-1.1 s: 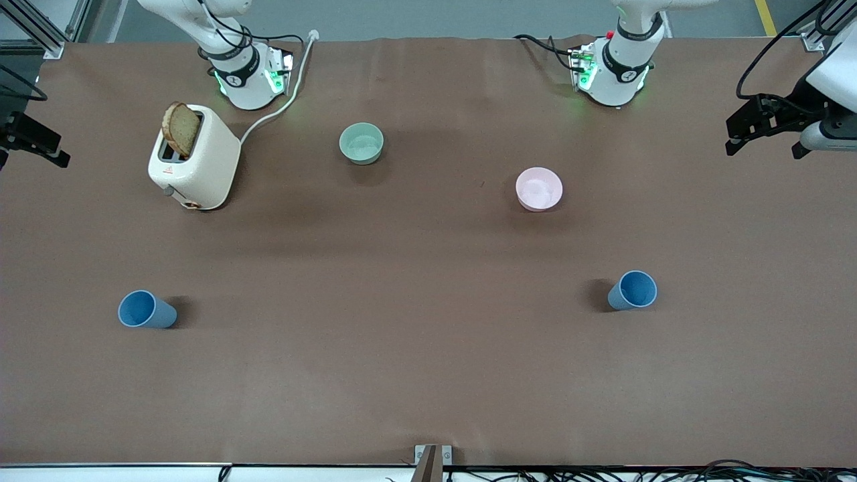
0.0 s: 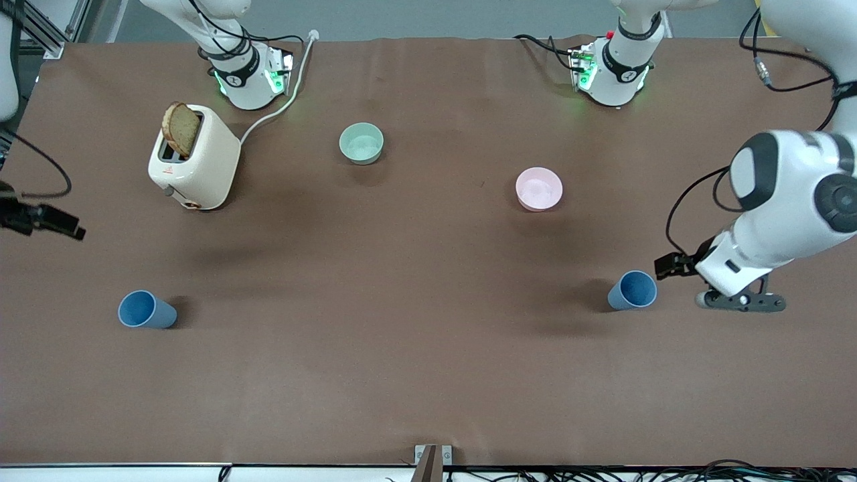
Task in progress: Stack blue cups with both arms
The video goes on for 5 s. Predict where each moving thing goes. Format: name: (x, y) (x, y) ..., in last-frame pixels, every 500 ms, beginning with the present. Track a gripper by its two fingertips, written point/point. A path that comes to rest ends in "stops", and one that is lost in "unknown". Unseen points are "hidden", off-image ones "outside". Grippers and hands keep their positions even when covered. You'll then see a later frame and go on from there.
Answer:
blue cup: (147, 311) (147, 311) (147, 311) (144, 313) (136, 309) (160, 288) (278, 260) (385, 238) (433, 241) (440, 247) (439, 250)
blue cup: (632, 291) (632, 291) (627, 291) (554, 276) (463, 259) (439, 258) stops
robot's left gripper: (659, 277)/(703, 279) (645, 293)/(677, 294) (646, 292)/(651, 292) (578, 287)/(580, 287) (463, 254)/(465, 253) (446, 263)/(460, 259) (525, 290)/(566, 276) (663, 265)/(715, 256) (722, 219)/(784, 214) (739, 186)/(801, 183) (737, 180)/(798, 177)
robot's right gripper: (33, 231)/(81, 236) (68, 296)/(105, 299) (104, 307)/(133, 309) (122, 309)/(131, 310) (104, 312)/(106, 312) (127, 286)/(129, 286) (255, 255)/(257, 256) (375, 230)/(377, 231) (415, 230)/(417, 231) (423, 240)/(425, 241) (421, 242)/(423, 243)

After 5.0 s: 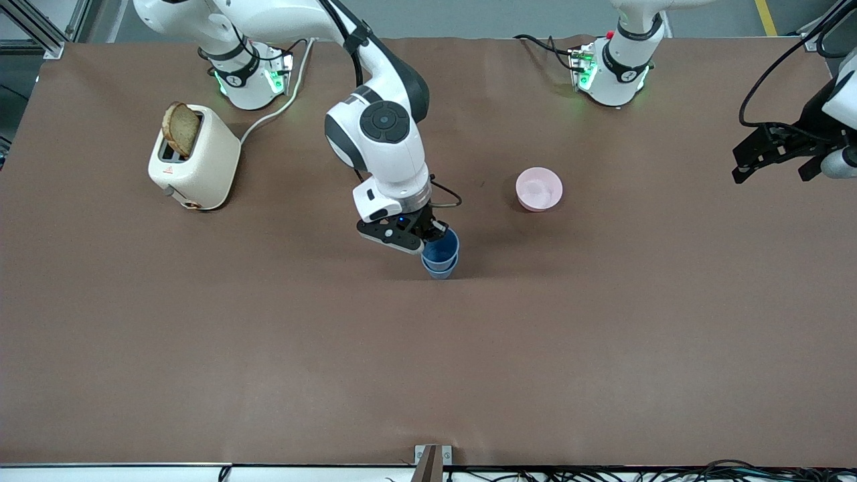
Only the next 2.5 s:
robot's right gripper: (421, 242)/(423, 243) (411, 243)/(427, 248) (323, 252)/(366, 264) (167, 245)/(214, 253) (40, 197)/(94, 205) outside/(55, 151)

